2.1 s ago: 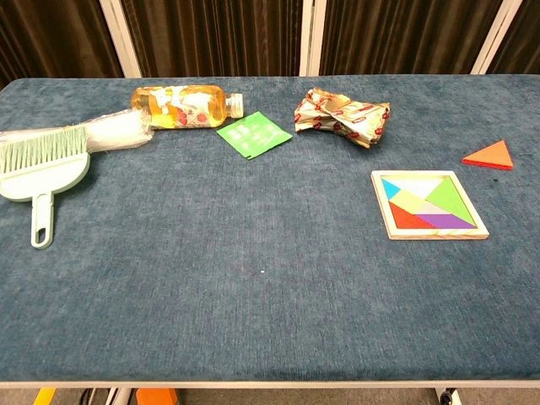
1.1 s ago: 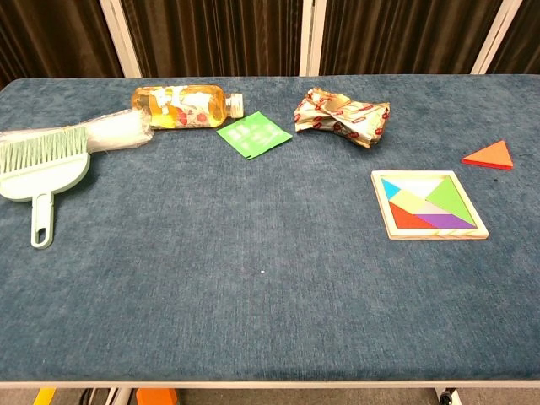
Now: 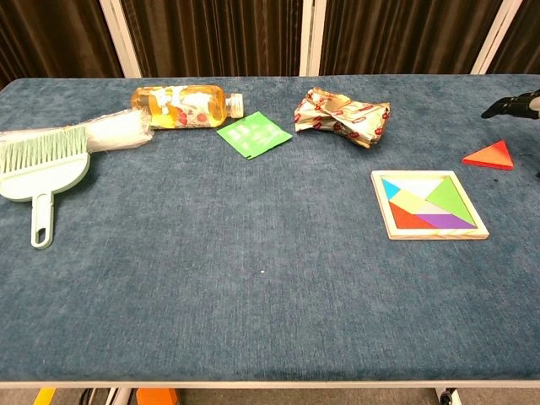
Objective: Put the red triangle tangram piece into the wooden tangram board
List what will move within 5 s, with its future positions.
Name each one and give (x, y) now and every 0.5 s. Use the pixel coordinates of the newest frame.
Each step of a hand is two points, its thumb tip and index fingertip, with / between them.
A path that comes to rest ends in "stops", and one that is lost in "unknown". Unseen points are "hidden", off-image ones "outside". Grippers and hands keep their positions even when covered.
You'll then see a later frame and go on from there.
red triangle tangram piece: (492, 157) (492, 157) (492, 157) (495, 159) (496, 156) (480, 148) (460, 161) (440, 166) (419, 174) stops
five-fingered robot hand: (537, 175)/(483, 116) (520, 175)/(473, 131) (514, 174)/(479, 146) (514, 174)/(486, 151) (513, 171)/(488, 146) (497, 164)/(473, 137) (477, 178)/(454, 151) (454, 184)/(437, 156) (431, 193)/(418, 164) (429, 195)/(418, 165) (429, 197)/(418, 168)

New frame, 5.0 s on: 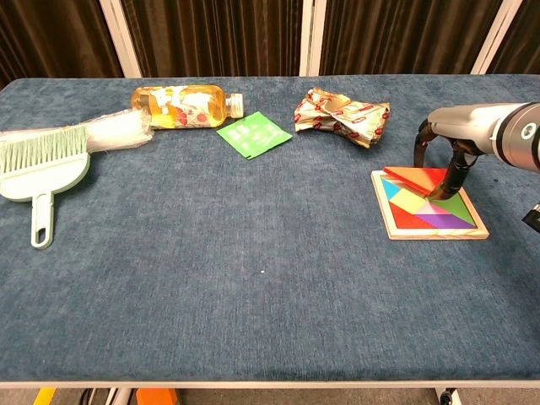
five-fingered robot hand: (429, 197)/(418, 168) (424, 197)/(414, 168) (424, 199)/(413, 170) (425, 198)/(409, 155) (422, 182)/(399, 136) (413, 155)/(393, 152) (400, 163)/(380, 171) (404, 170)/(385, 175) (405, 168)/(386, 173) (397, 173)/(378, 178) (402, 172)/(384, 178)

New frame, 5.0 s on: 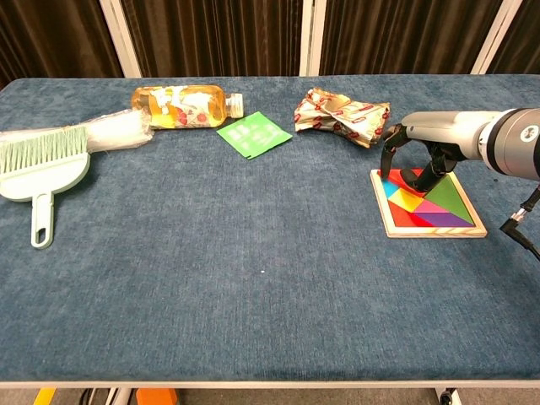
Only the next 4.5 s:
five-fingered robot hand: (402, 172)/(384, 178) (409, 169)/(391, 174) (422, 157)/(402, 160) (417, 165)/(398, 161) (414, 173)/(395, 169) (411, 164)/(391, 160) (428, 186)/(405, 182) (434, 194)/(413, 190) (430, 190)/(408, 186) (522, 126)/(483, 69)

